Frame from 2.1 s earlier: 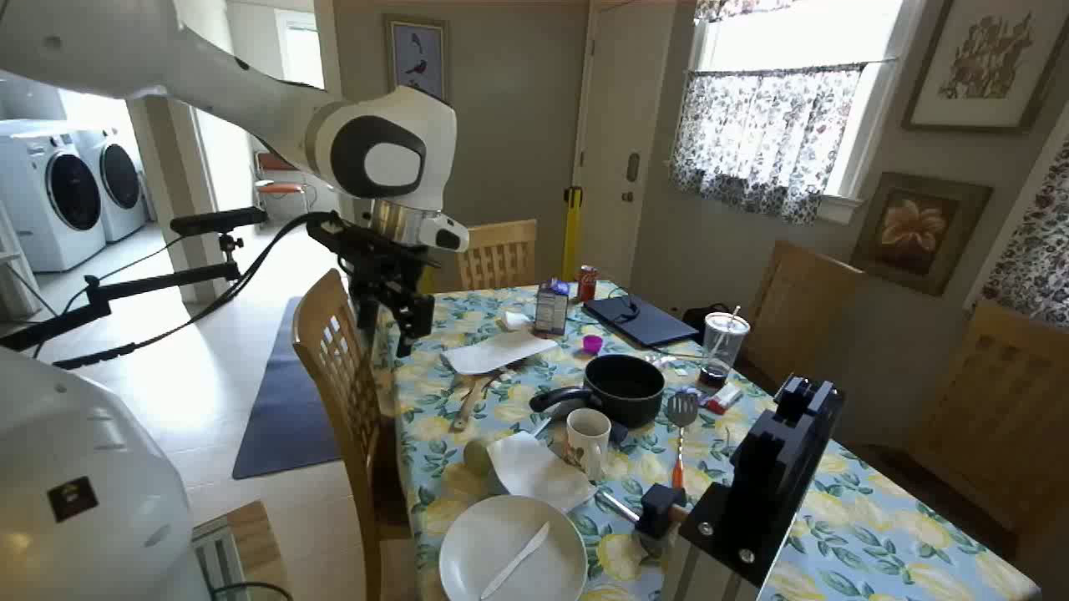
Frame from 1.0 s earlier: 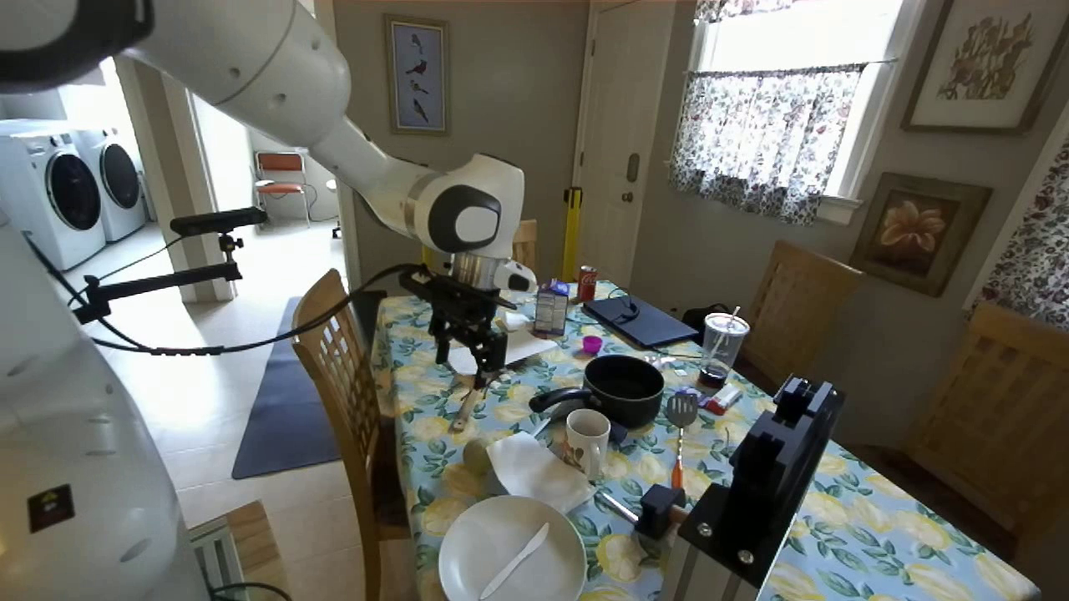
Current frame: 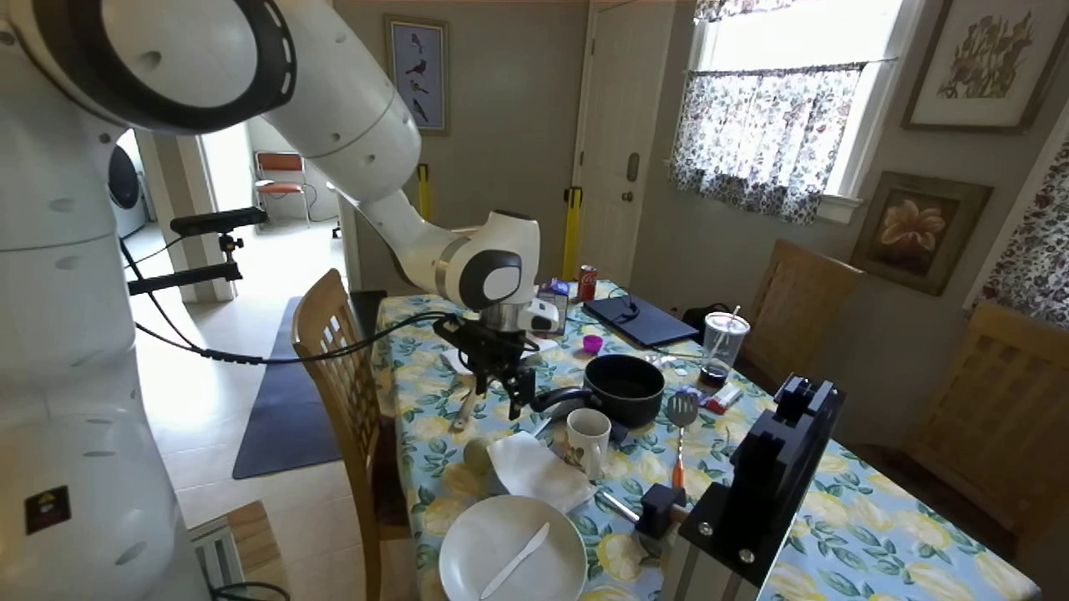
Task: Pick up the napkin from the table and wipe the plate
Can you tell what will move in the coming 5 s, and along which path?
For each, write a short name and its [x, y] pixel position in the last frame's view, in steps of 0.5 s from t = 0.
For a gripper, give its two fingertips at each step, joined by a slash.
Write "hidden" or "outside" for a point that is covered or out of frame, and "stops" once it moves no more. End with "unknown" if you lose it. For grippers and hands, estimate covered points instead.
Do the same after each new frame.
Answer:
gripper: [514, 417]/[483, 395] [525, 432]/[496, 409] [531, 459]/[503, 432] [537, 471]/[511, 439] [532, 475]/[507, 442] [532, 484]/[510, 454] [525, 483]/[515, 469] [528, 491]/[510, 468] [520, 478]/[515, 472] [511, 461]/[511, 461] [501, 448]/[501, 447]

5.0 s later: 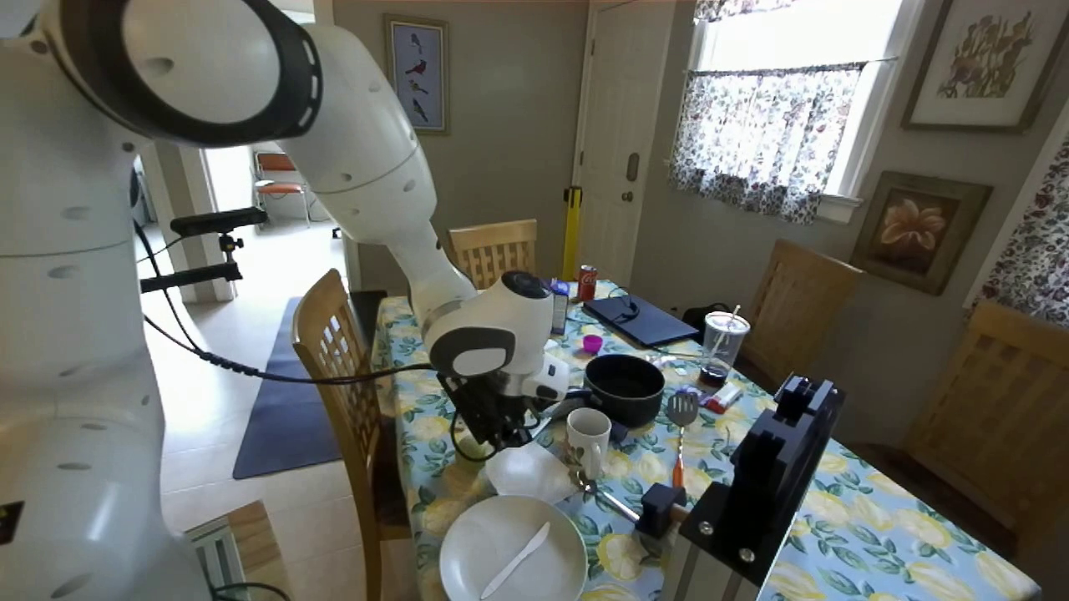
white paper napkin: [528, 472] [505, 447] [518, 434] [524, 470] [529, 507] [534, 541] [532, 537] [531, 533] [528, 528] [524, 520] [518, 513]
white plate: [513, 554] [513, 554] [513, 554] [513, 554] [513, 554] [513, 554] [513, 554] [513, 554] [515, 549] [521, 534] [521, 504]
white plastic knife: [516, 561] [516, 561] [516, 561] hidden hidden hidden hidden hidden [521, 555] [533, 538] [538, 513]
gripper: [501, 448]/[501, 447] [501, 437]/[501, 437] [512, 412]/[512, 411] [485, 433]/[485, 433] [505, 473]/[505, 472] [533, 502]/[533, 502] [550, 488]/[550, 488] [522, 492]/[522, 491] [503, 506]/[503, 506] [483, 508]/[483, 507] [480, 517]/[480, 517]

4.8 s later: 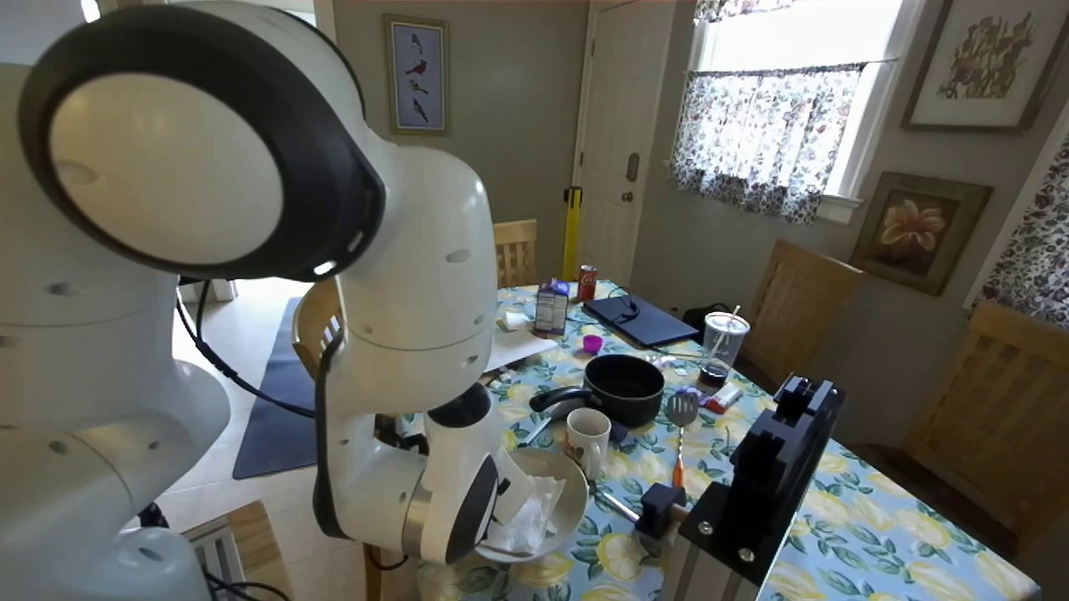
white paper napkin: [518, 513] [518, 515] [519, 519] [549, 522] [573, 523] [562, 511] [547, 506] [538, 506] [531, 509] [526, 518] [521, 527]
gripper: [478, 515]/[478, 515] [479, 518]/[479, 518] [482, 524]/[482, 524] [505, 540]/[505, 539] [544, 514]/[544, 513] [544, 484]/[544, 484] [525, 483]/[525, 483] [520, 477]/[520, 477] [513, 482]/[513, 482] [493, 484]/[493, 483] [491, 509]/[491, 508]

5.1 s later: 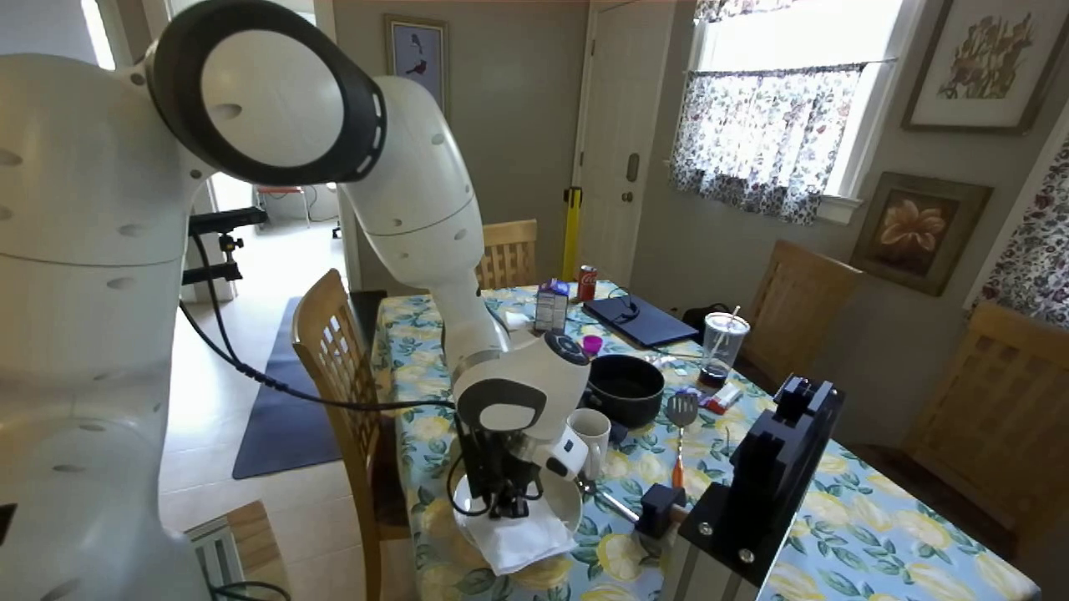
white paper napkin: [519, 529] [546, 537] [552, 523] [534, 507] [517, 513] [514, 522] [539, 529] [547, 520] [533, 506] [515, 501] [514, 511]
gripper: [495, 515]/[495, 514] [523, 522]/[523, 522] [535, 497]/[534, 497] [513, 475]/[513, 475] [480, 480]/[480, 480] [490, 510]/[490, 509] [522, 516]/[522, 516] [529, 498]/[529, 497] [520, 485]/[520, 484] [495, 474]/[494, 474] [493, 498]/[493, 498]

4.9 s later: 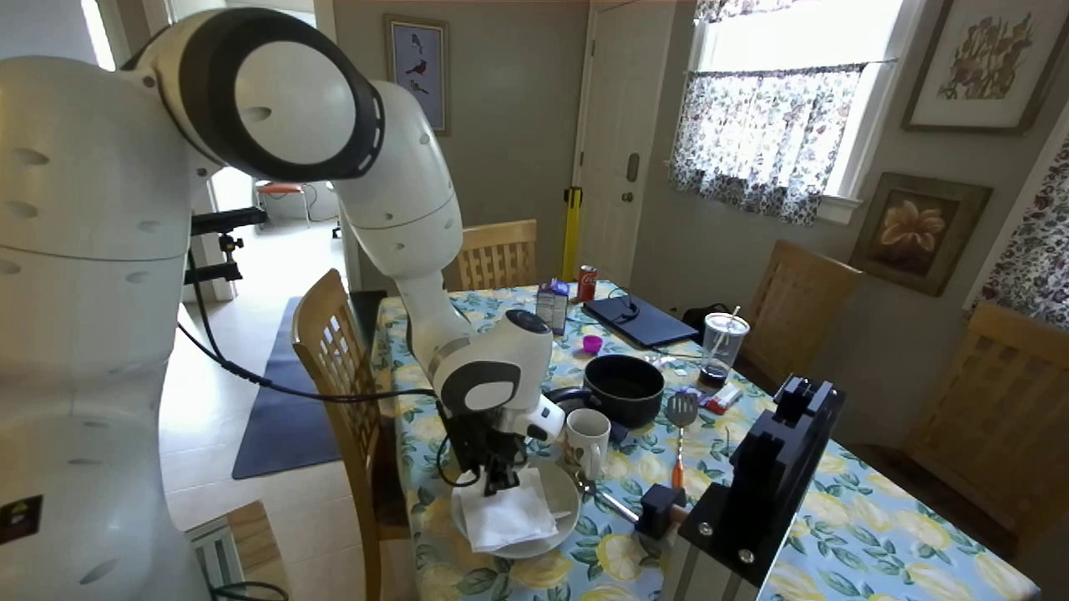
white paper napkin: [508, 509] [530, 517] [553, 524] [545, 496] [520, 485] [515, 496] [528, 504] [542, 499] [550, 513] [576, 548] [570, 558]
gripper: [490, 492]/[490, 491] [507, 511]/[507, 511] [537, 506]/[536, 506] [538, 476]/[537, 476] [510, 463]/[510, 463] [500, 479]/[500, 478] [518, 494]/[517, 493] [530, 467]/[529, 467] [544, 481]/[544, 480] [571, 552]/[571, 551] [542, 579]/[542, 578]

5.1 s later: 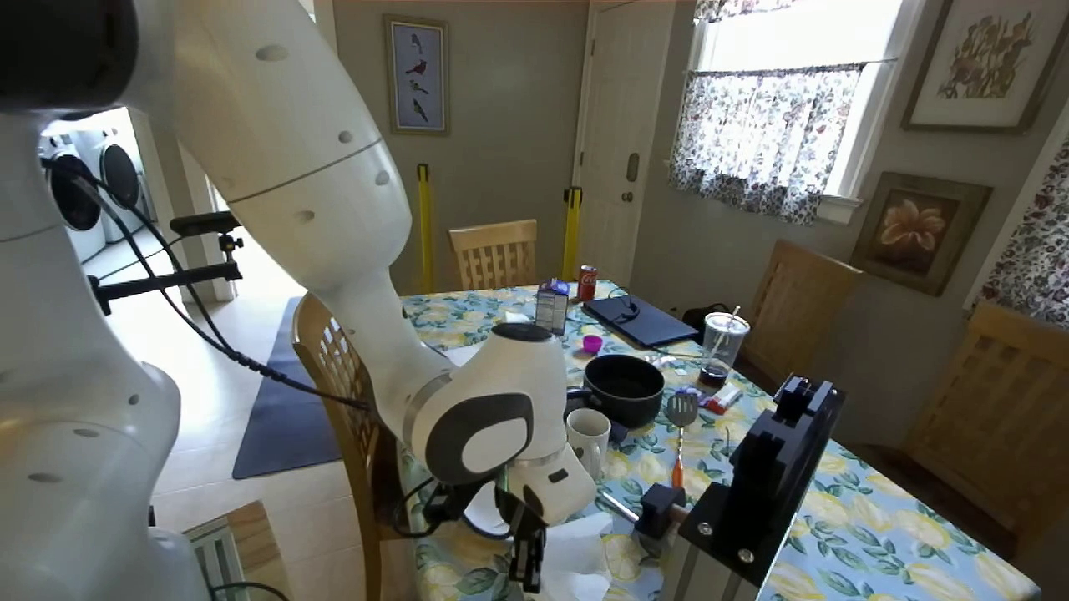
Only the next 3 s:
white paper napkin: [566, 559] [560, 567] [560, 566] [557, 542] stops
gripper: [534, 587]/[534, 586] outside outside [545, 588]/[554, 537] [553, 501]/[555, 453] [531, 442]/[524, 400] [508, 410]/[500, 371]

